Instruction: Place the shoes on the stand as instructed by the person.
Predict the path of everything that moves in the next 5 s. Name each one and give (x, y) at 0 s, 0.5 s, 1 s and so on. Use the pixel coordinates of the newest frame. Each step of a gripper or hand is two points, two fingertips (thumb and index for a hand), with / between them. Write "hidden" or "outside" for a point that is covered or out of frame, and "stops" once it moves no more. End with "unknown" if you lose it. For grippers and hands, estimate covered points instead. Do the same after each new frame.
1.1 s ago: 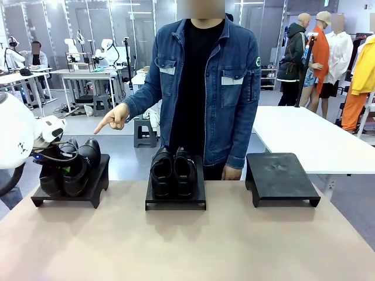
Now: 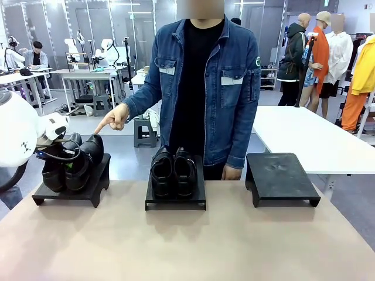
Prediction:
pair of black leather shoes: (72, 163) (74, 164) (75, 168) stops
human hand on the left: (117, 125)/(94, 133) (117, 125)/(95, 133) (123, 130)/(109, 133) (141, 149)/(136, 149) (153, 167)/(151, 169) (150, 170)/(148, 173) (148, 173)/(146, 176) (145, 173)/(143, 175) (147, 172)/(145, 175) (152, 173)/(150, 176) (141, 176)/(139, 179)
human hand on the right: (223, 180)/(226, 183) (222, 180)/(226, 183) (223, 180)/(227, 183) (223, 179)/(226, 183) (225, 177)/(229, 181) (225, 173)/(229, 176) (222, 169)/(226, 171) (218, 172)/(221, 174) (220, 175)/(224, 177) (229, 177)/(232, 179) (219, 177)/(222, 180)
robot's left gripper: (69, 165)/(68, 165) (71, 167)/(69, 167) (79, 166)/(60, 166) (77, 162)/(56, 161) (76, 163)/(53, 162) (77, 163)/(53, 162) (77, 163)/(53, 163) (42, 147)/(22, 152) outside outside outside

